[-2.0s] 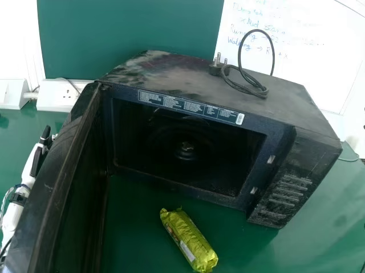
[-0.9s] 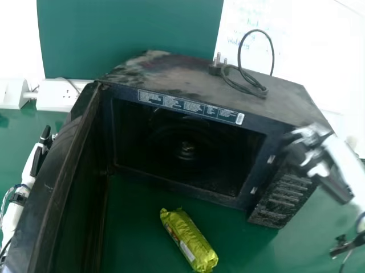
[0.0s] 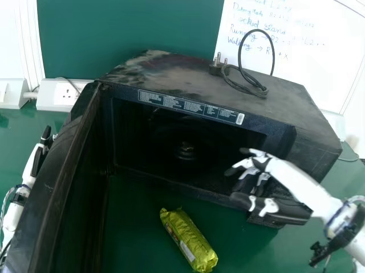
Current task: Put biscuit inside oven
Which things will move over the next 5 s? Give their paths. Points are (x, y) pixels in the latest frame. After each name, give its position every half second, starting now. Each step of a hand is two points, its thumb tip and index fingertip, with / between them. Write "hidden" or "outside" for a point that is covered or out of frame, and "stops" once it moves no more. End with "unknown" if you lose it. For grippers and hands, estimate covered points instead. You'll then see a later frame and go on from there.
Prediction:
left robot hand: (48, 127)/(62, 136) (48, 127)/(62, 136) (48, 127)/(62, 136) (49, 127)/(62, 137) (50, 127)/(63, 137) (51, 127)/(64, 138) (50, 125)/(64, 136) (50, 124)/(64, 135) (52, 123)/(65, 135) (54, 123)/(66, 135) (55, 123)/(67, 136)
right robot hand: (230, 197)/(225, 173) (210, 206)/(213, 178) (198, 210)/(210, 181) (183, 226)/(199, 198) (171, 234)/(193, 215) (168, 235)/(192, 221) (171, 225)/(192, 207) (174, 220)/(194, 199) (176, 227)/(198, 206) (176, 235)/(201, 214) (174, 245)/(201, 224)

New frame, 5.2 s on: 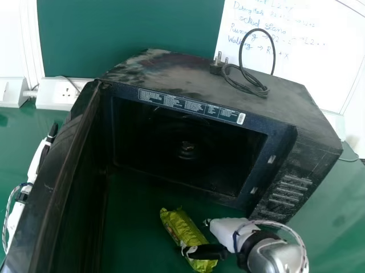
yellow-green biscuit packet: (188, 240) (188, 240) (188, 240) (188, 240) (187, 239) (186, 236) (187, 234) (190, 232) (192, 223) (192, 210) (188, 190)
black microwave door: (65, 199) (65, 199) (65, 199) (65, 199) (64, 200) (68, 202) (76, 204) (79, 203) stops
right robot hand: (173, 249)/(201, 229) (174, 247)/(200, 228) (176, 245)/(201, 226) (177, 247)/(201, 228) (175, 245)/(198, 227) (173, 238)/(194, 223) (175, 234)/(193, 220) (179, 227)/(195, 216) (179, 215)/(195, 202) (178, 203)/(194, 187) (174, 185)/(189, 166)

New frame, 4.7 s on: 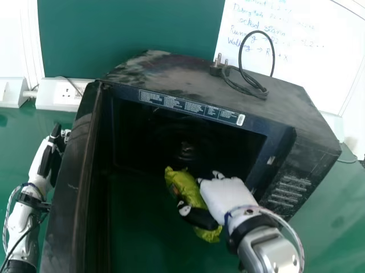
yellow-green biscuit packet: (192, 204) (185, 181) (175, 160) (170, 149) (172, 142) (177, 136) (176, 140) (171, 147) (169, 151) (169, 151) hidden
black microwave door: (79, 202) (79, 202) (79, 202) (79, 202) (79, 202) (79, 202) (79, 202) (79, 202) (79, 202) (79, 202) (127, 191)
left robot hand: (58, 124)/(74, 135) (58, 125)/(73, 136) (59, 125)/(73, 136) (59, 125)/(73, 136) (58, 125)/(72, 136) (58, 125)/(72, 136) (58, 126)/(72, 136) (57, 126)/(72, 137) (56, 126)/(72, 137) (58, 128)/(74, 137) (76, 142)/(89, 145)
right robot hand: (177, 198)/(194, 181) (172, 176)/(186, 155) (163, 156)/(179, 140) (160, 146)/(175, 130) (163, 140)/(176, 125) (169, 134)/(183, 119) (168, 137)/(182, 121) (169, 154)/(186, 132) (180, 167)/(197, 144) (260, 148)/(253, 127) (331, 128)/(313, 110)

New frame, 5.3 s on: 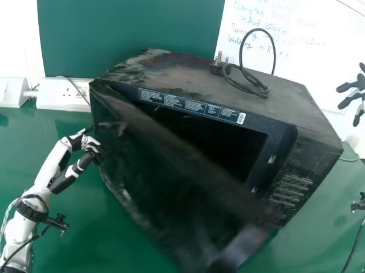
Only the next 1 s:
black microwave door: (174, 181) (187, 154) (186, 159)
left robot hand: (93, 154)/(103, 152) (95, 162)/(107, 157) (95, 162)/(105, 159)
right robot hand: (355, 125)/(339, 107) (358, 127)/(342, 107) (362, 126)/(348, 104)

